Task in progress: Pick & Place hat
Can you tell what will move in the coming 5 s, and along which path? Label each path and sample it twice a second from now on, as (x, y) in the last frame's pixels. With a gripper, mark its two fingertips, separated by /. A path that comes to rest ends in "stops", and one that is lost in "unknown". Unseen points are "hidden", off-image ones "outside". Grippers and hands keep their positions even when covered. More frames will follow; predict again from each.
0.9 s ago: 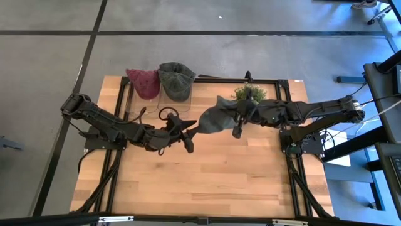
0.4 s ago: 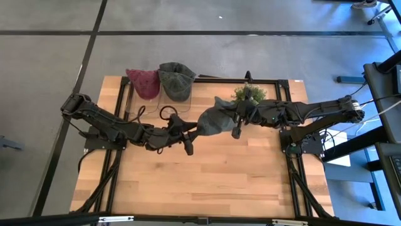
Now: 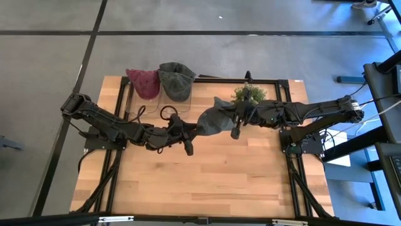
gray-blue baseball cap: (216, 119) (216, 118) (191, 107) (176, 95) (179, 92) (180, 88) (178, 84) (176, 85) (175, 87) stops
robot's left gripper: (201, 125)/(203, 128) (201, 121)/(201, 121) (187, 103)/(187, 103) (179, 80)/(179, 80) (188, 80)/(188, 80) (175, 70)/(175, 70) (169, 67)/(169, 67) (167, 73)/(167, 73) (168, 81)/(168, 81) (168, 75)/(168, 76) (161, 67)/(163, 72)
robot's right gripper: (218, 109)/(218, 109) (218, 110)/(219, 109) (220, 103)/(224, 94) (223, 86)/(231, 78) (217, 86)/(225, 80) (214, 86)/(222, 80) (214, 86)/(222, 80) (214, 86)/(222, 79) (214, 86)/(222, 80) (215, 86)/(222, 80) (215, 91)/(222, 84)

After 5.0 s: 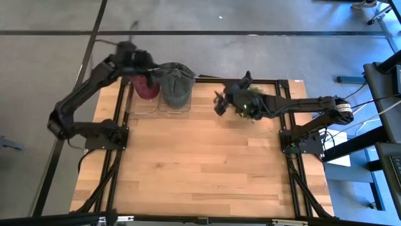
robot's left gripper: (161, 67)/(163, 72) (158, 89)/(159, 95) (157, 111)/(155, 117) (156, 115)/(155, 120) (157, 116)/(156, 121) (156, 110)/(156, 115) (157, 112)/(157, 116) (157, 106)/(158, 111) stops
robot's right gripper: (215, 91)/(222, 84) (229, 125)/(229, 116) (251, 146)/(245, 137) (259, 146)/(252, 138) (257, 143)/(251, 134) (260, 139)/(255, 131) (255, 141)/(252, 133) (252, 133)/(251, 125) stops

